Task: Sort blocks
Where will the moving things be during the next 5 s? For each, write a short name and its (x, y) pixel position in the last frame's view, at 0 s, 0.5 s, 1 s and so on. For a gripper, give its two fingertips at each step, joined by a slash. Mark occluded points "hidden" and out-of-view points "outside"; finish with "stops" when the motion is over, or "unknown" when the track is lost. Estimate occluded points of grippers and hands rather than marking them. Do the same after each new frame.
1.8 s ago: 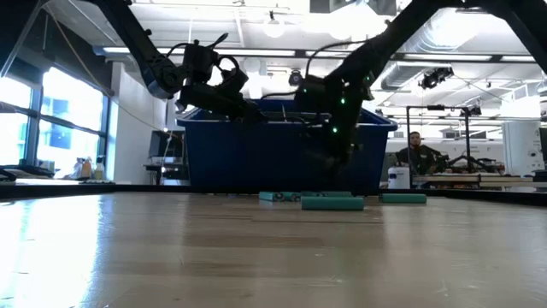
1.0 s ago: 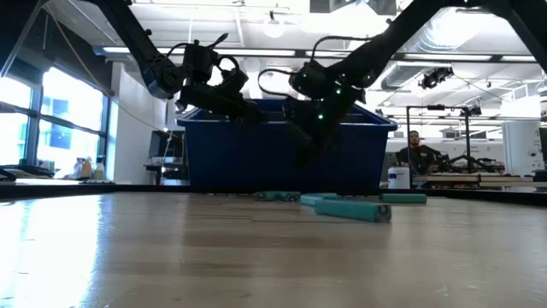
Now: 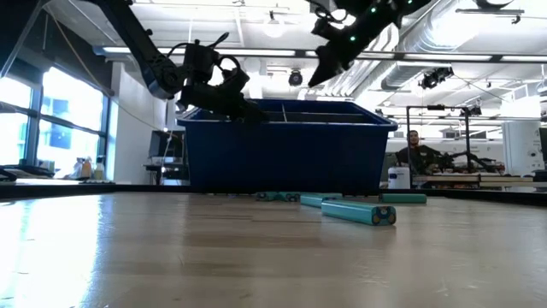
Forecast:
teal battery block: (266, 196) (266, 196) (266, 196) (266, 196) (266, 196) (266, 196) (266, 196) (266, 196) (266, 196) (270, 196) (298, 166)
teal battery block: (288, 196) (288, 196) (288, 196) (288, 196) (288, 196) (288, 196) (288, 196) (288, 196) (288, 196) (290, 196) (322, 196)
teal battery block: (323, 198) (323, 198) (323, 198) (323, 198) (323, 198) (323, 198) (323, 198) (323, 198) (323, 198) (323, 198) (352, 198)
robot's left gripper: (262, 116)/(267, 119) (262, 117)/(267, 120) (261, 118)/(267, 121) (265, 81)/(271, 83) (273, 98)/(272, 94) (274, 171)/(275, 171) (264, 174)/(278, 169) (255, 182)/(274, 178) (250, 210)/(270, 209) (256, 210)/(261, 211) (292, 168)/(295, 169)
robot's right gripper: (306, 97)/(306, 97) (315, 102)/(317, 100) (335, 148)/(336, 146) (341, 162)/(341, 159) (342, 163)/(341, 160) (342, 164)/(342, 160) (340, 163)/(343, 160) (344, 164)/(346, 161) (342, 163)/(345, 160) stops

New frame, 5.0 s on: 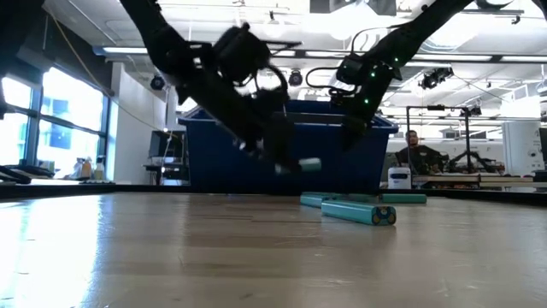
teal battery block: (298, 166) (283, 109) (249, 74) (248, 82) (246, 91) hidden hidden hidden hidden hidden hidden
robot's left gripper: (292, 168)/(295, 169) (279, 112)/(281, 112) (245, 78)/(248, 78) (241, 82)/(245, 82) (235, 101)/(240, 101) (239, 98)/(246, 99) (257, 77)/(265, 78) (282, 49)/(284, 44) (300, 121)/(301, 118) (321, 167)/(319, 167) (328, 171)/(318, 174)

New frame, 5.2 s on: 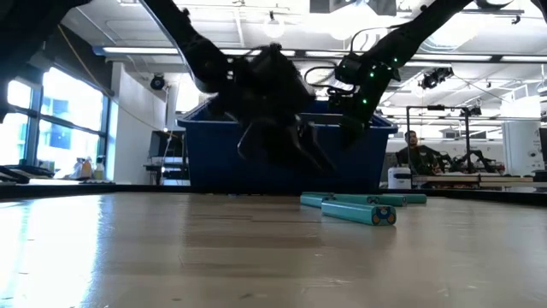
teal battery block: (318, 201) (322, 197) (325, 195) (323, 193) (306, 119) (278, 62) (248, 58) (238, 67) (240, 77) hidden hidden
robot's left gripper: (333, 168)/(323, 171) (324, 206)/(312, 209) (322, 210)/(314, 211) (319, 204)/(318, 204) (303, 128)/(302, 128) (279, 59)/(280, 59) (236, 56)/(237, 55) (238, 79)/(239, 79) (236, 83)/(237, 84) stops

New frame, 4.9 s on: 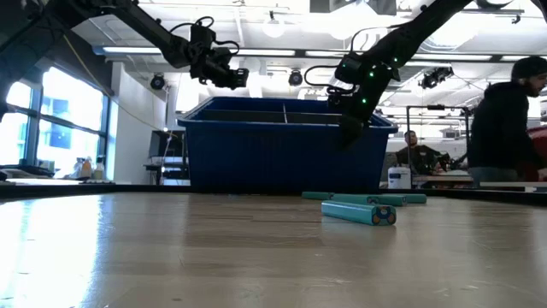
robot's left gripper: (236, 85)/(237, 85) (236, 85)/(237, 85) (236, 85)/(237, 86) (235, 86)/(237, 86) (235, 87)/(237, 87) (234, 88)/(239, 89) (255, 48)/(257, 47) (261, 12)/(261, 11) (280, 73)/(280, 73) (294, 120)/(296, 119) (260, 77)/(262, 75)

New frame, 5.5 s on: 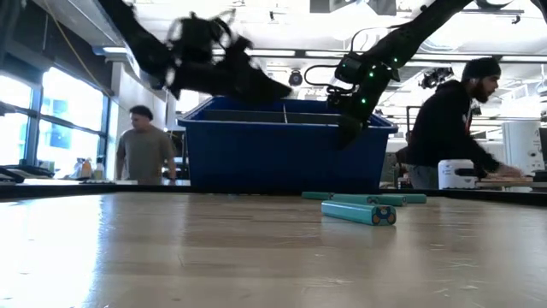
teal battery block: (322, 196) (322, 196) (322, 196) (322, 196) (319, 196) (308, 198) (308, 198) (303, 197) (287, 196) (290, 196) (293, 196)
robot's left gripper: (288, 92)/(289, 89) (319, 168)/(325, 167) (327, 168)/(335, 168) (327, 185)/(335, 188) (324, 191)/(328, 192) (318, 173)/(321, 173) (296, 178)/(309, 177) (300, 195)/(315, 192) (266, 195)/(277, 199) (280, 191)/(291, 195) (281, 205)/(292, 208)

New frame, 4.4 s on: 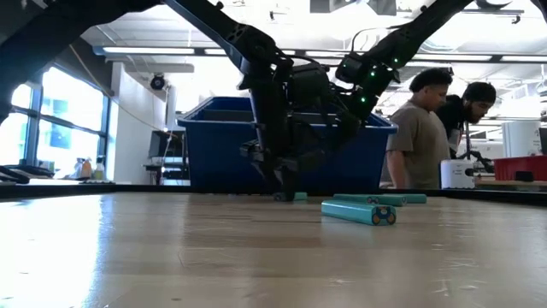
teal battery block: (290, 196) (292, 196) (302, 190) (293, 132) (272, 87) (251, 82) (240, 90) hidden hidden hidden hidden
robot's left gripper: (279, 192)/(289, 196) (281, 199)/(293, 202) (288, 206)/(292, 208) (298, 119)/(300, 119) (256, 97)/(258, 98) (246, 78)/(249, 79) (231, 94)/(237, 96) (231, 90)/(239, 93) (249, 42)/(251, 37) (239, 99)/(244, 100) (248, 105)/(251, 104)

